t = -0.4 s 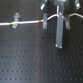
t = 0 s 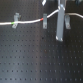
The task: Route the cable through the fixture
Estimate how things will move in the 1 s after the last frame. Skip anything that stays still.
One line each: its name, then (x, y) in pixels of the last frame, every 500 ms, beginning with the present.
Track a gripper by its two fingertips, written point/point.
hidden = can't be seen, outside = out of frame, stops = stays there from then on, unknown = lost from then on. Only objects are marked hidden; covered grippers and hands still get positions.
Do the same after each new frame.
robot gripper: (60, 14)/(63, 14) (59, 12)/(61, 13) (59, 16)/(61, 17)

